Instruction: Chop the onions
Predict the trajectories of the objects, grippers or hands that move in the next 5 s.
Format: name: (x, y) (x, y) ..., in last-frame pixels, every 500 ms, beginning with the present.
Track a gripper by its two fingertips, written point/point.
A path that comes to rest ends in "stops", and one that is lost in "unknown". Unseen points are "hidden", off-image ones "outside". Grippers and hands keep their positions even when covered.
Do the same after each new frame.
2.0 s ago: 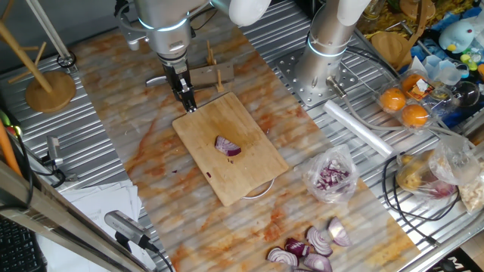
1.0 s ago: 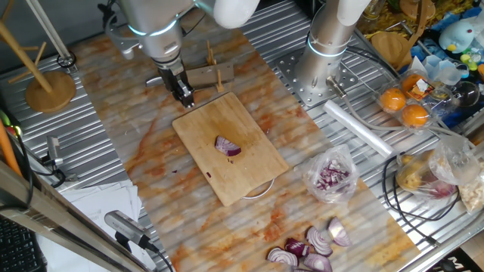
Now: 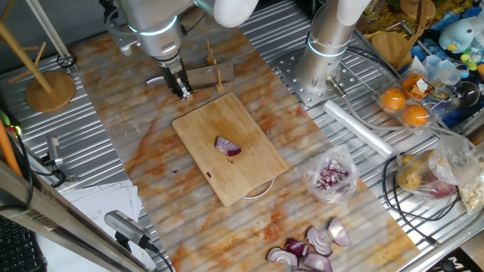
gripper: (183, 97)/(183, 97) (183, 86)/(183, 86) (186, 70)/(186, 70) (187, 64)/(187, 64) (187, 65)/(187, 65) (187, 65)/(187, 65) (188, 63)/(188, 63) (196, 68)/(193, 59) (195, 71)/(192, 63) (196, 75)/(193, 66) (197, 78)/(194, 70)

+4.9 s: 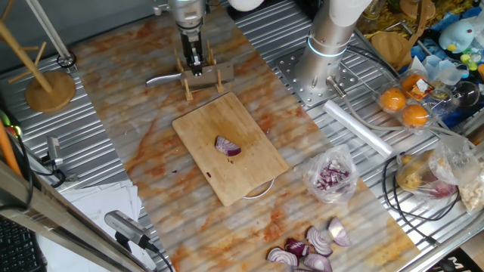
gripper: (196, 77)/(193, 69) (197, 82)/(194, 73) (198, 84)/(195, 75) (199, 86)/(196, 78) (199, 86)/(196, 78) (198, 85)/(196, 81) stops

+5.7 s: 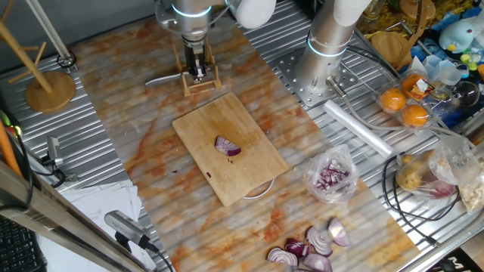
steel cleaver: (195, 76) (193, 74) (189, 70) (186, 66) (184, 76) (182, 86) (183, 87) (181, 86) (181, 87) (199, 119) (203, 136)
gripper: (195, 81)/(195, 81) (193, 73)/(193, 72) (191, 63)/(191, 62) (188, 76)/(188, 75) (184, 92)/(184, 92) (185, 92)/(185, 92) (184, 92)/(184, 92) (185, 92)/(184, 92) (186, 96)/(186, 96) (202, 128)/(202, 128) (206, 147)/(206, 147)

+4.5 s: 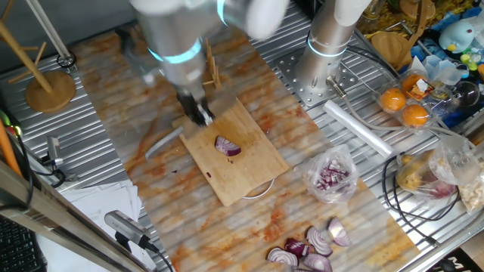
steel cleaver: (199, 119) (203, 136) (202, 140) (205, 140) (213, 143) (223, 146) stops
gripper: (202, 128)/(202, 128) (206, 147)/(206, 147) (207, 146)/(206, 145) (207, 146)/(207, 146) (222, 147)/(222, 146) (228, 149)/(228, 149) stops

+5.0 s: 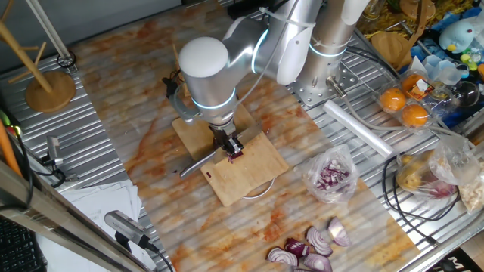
gripper: (230, 151)/(230, 150) (229, 146)/(228, 146) (227, 143)/(227, 143) (226, 144)/(225, 144) stops

